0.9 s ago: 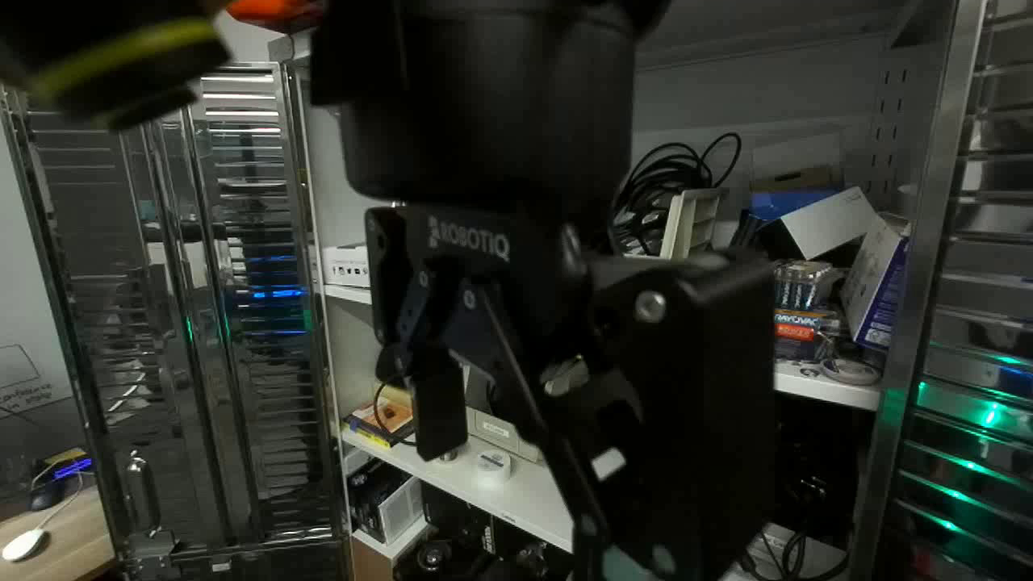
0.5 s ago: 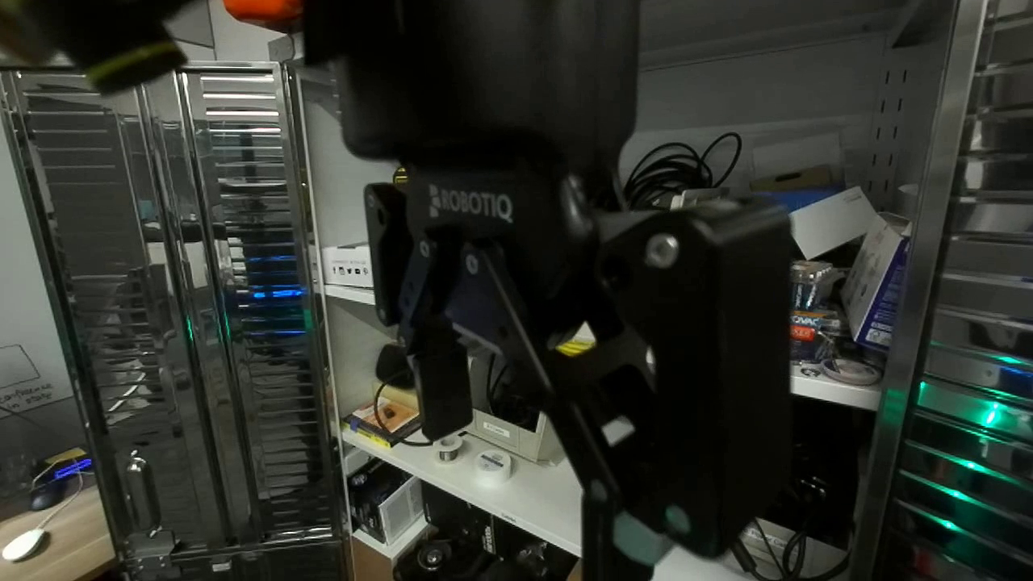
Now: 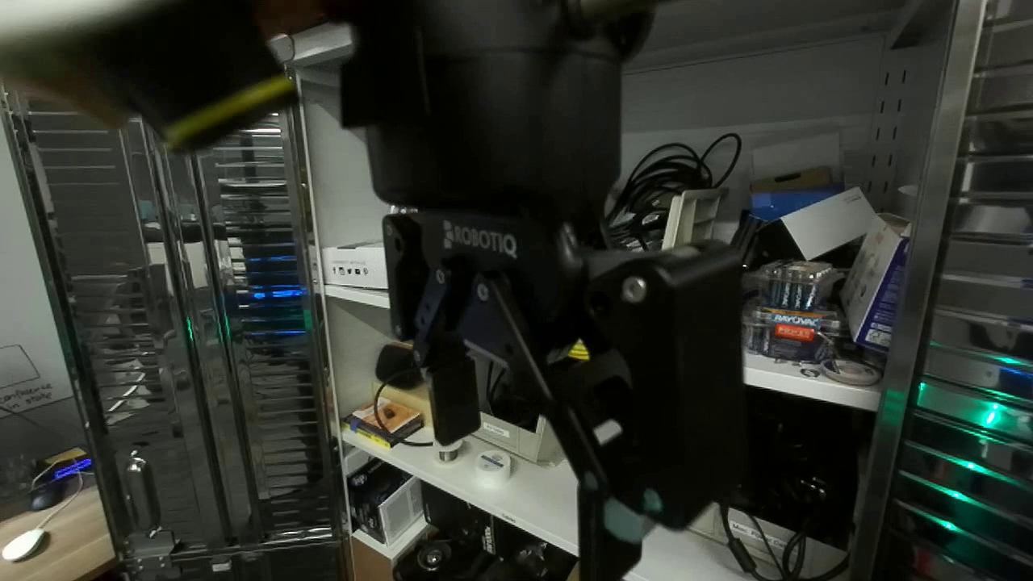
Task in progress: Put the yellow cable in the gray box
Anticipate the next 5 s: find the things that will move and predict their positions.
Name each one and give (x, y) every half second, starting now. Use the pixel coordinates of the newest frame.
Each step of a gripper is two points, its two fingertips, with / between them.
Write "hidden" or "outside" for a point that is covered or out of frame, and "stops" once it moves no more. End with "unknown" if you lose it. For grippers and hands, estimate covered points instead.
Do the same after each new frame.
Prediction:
coiled yellow cable: (576, 329) (576, 329) (576, 329) (576, 329) (576, 329) (576, 329) (589, 325) (591, 323) (602, 307) (607, 279) (578, 223)
gripper: (610, 575)/(465, 446) (597, 418)/(505, 377) (617, 410)/(557, 367) (638, 371)/(592, 328) (625, 364)/(586, 319) (618, 358)/(580, 316) (612, 355)/(591, 331) (610, 352)/(601, 344) (633, 348)/(623, 341) (630, 311)/(621, 303) (591, 259)/(586, 251)

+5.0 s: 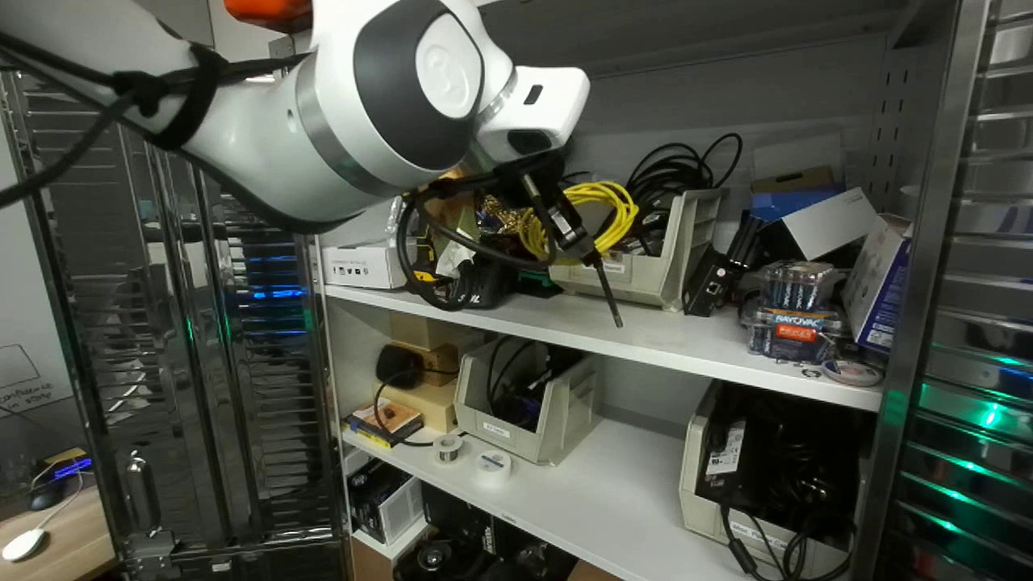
coiled yellow cable: (578, 223) (591, 209) (605, 195) (616, 191) (622, 208) (626, 220) stops
gripper: (591, 259)/(586, 251) (598, 202)/(591, 194) (620, 182)/(613, 175) (630, 234)/(624, 228) (637, 230)/(632, 223) (651, 228)/(633, 208) (664, 248)/(634, 214) (635, 257)/(601, 219) (591, 380)/(551, 332) (581, 562)/(541, 495) outside/(484, 557)

